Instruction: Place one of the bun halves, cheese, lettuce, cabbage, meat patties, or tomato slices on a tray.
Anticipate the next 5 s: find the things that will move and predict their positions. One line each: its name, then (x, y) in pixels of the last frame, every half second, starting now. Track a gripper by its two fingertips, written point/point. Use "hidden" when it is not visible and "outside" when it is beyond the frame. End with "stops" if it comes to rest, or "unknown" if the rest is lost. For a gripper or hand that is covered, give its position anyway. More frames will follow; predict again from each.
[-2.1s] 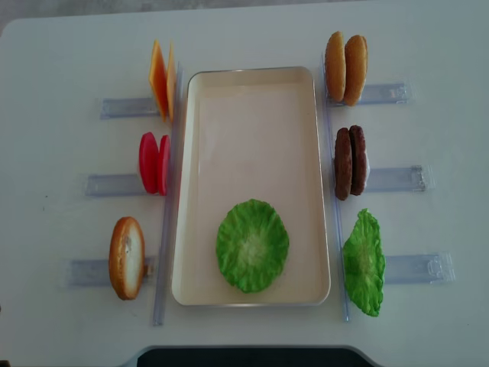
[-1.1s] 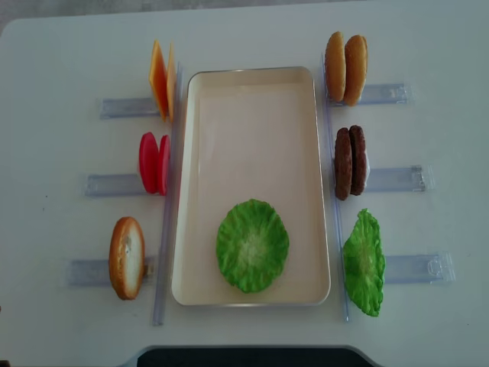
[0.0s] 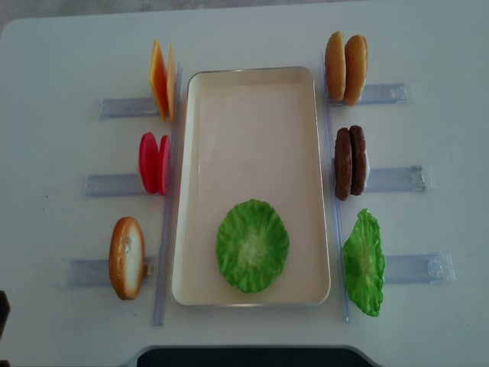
black robot gripper: outside outside outside outside outside outside (8, 133)/(0, 136) (14, 133)/(0, 136) (24, 131)/(0, 134) (41, 130)/(7, 133) (81, 137)/(45, 140)

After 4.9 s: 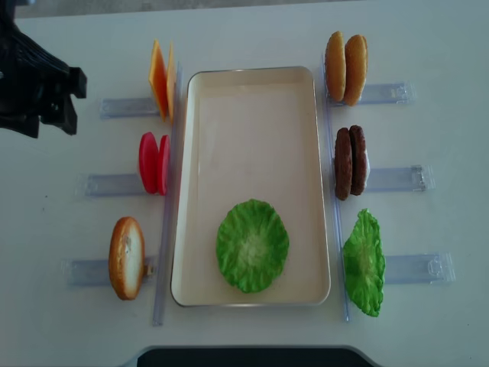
red tomato slice: (164, 165) (164, 165) (164, 165) (164, 165) (164, 165) (164, 165) (164, 165) (164, 165) (164, 165) (164, 165) (156, 151)
black robot gripper: (73, 135)/(37, 138) (123, 150)/(87, 155) (138, 161)/(102, 164) (163, 158)/(131, 162) (175, 160)/(145, 163) (175, 157)/(145, 160) (179, 151)/(149, 154) (180, 160)/(151, 163) (175, 162)/(155, 163) (168, 161)/(160, 162) (154, 145)/(148, 146)

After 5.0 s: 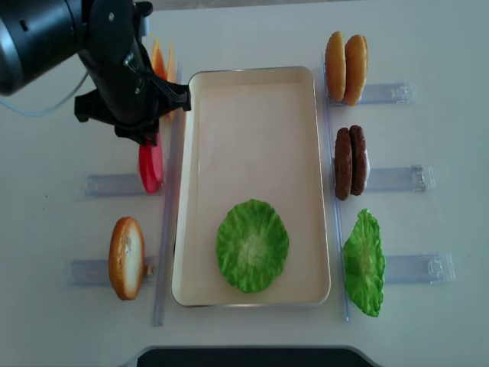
red tomato slice: (156, 151) (158, 146) (165, 161) (158, 205) (176, 192) (232, 189) (245, 200) (248, 208) (251, 214) (253, 219) (256, 223)
black robot gripper: (154, 145)/(148, 146) (157, 142)/(150, 144) (164, 157)/(157, 158) (157, 201)/(150, 203) (173, 191)/(167, 193) (227, 185)/(221, 189) (239, 196)/(232, 200) (241, 204)/(234, 208) (243, 210)/(237, 215) (245, 215)/(239, 219) (248, 219)/(242, 223)

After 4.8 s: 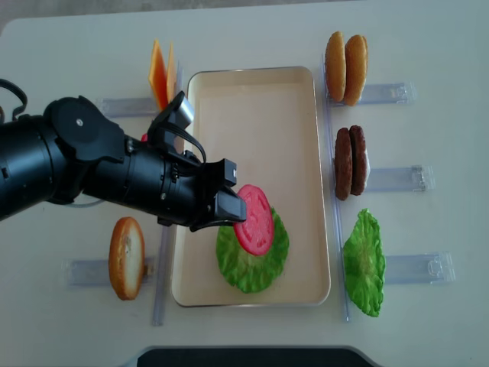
red tomato slice: (253, 219) (259, 228) (253, 238) (254, 236) (260, 232) (261, 235) (259, 238) (256, 242) (255, 244) stops
black robot gripper: (245, 216)/(239, 220) (252, 223)/(246, 228) (246, 234)/(240, 238) (247, 232)/(241, 236) (252, 228)/(246, 233) (254, 231)/(244, 237) (256, 233)/(239, 243) (258, 236)/(233, 248) (249, 239)/(223, 252) (235, 242)/(208, 254) (171, 222)/(141, 233)

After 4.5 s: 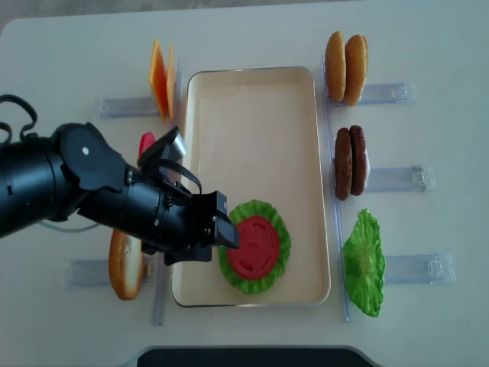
black robot gripper: (238, 242)/(211, 255) (174, 223)/(143, 234) (110, 204)/(76, 213) (47, 184)/(8, 193) (21, 178)/(2, 186) (2, 174)/(0, 180) outside outside outside outside outside

